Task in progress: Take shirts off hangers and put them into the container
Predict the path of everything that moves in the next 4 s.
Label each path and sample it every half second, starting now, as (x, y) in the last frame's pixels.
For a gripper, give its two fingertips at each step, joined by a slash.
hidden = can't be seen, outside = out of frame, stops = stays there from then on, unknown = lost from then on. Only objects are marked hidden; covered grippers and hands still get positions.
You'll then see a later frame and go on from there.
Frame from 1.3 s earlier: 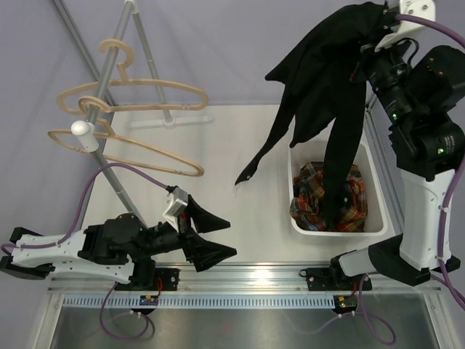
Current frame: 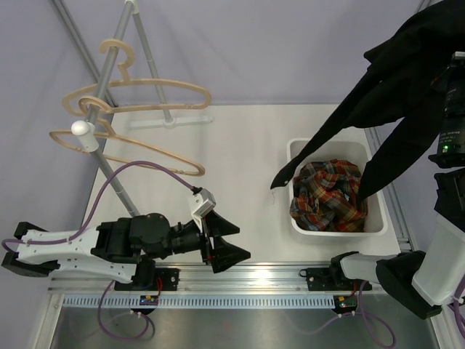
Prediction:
black shirt: (407, 84) (425, 99) (396, 109) (356, 142) (334, 183) (324, 196) (320, 202) stops
robot's left gripper: (240, 230)/(250, 253) (236, 229)/(246, 253) (235, 233)/(244, 257) (241, 236)/(248, 261) (246, 239)/(254, 263) (235, 233)/(241, 258) (234, 238)/(239, 262) (239, 239)/(246, 264) (244, 238)/(256, 262)
robot's right gripper: outside outside outside (390, 105)/(390, 105) (344, 175)/(344, 175) (336, 192)/(336, 192) (315, 202)/(317, 203) (317, 180)/(345, 189) (320, 178)/(347, 187)

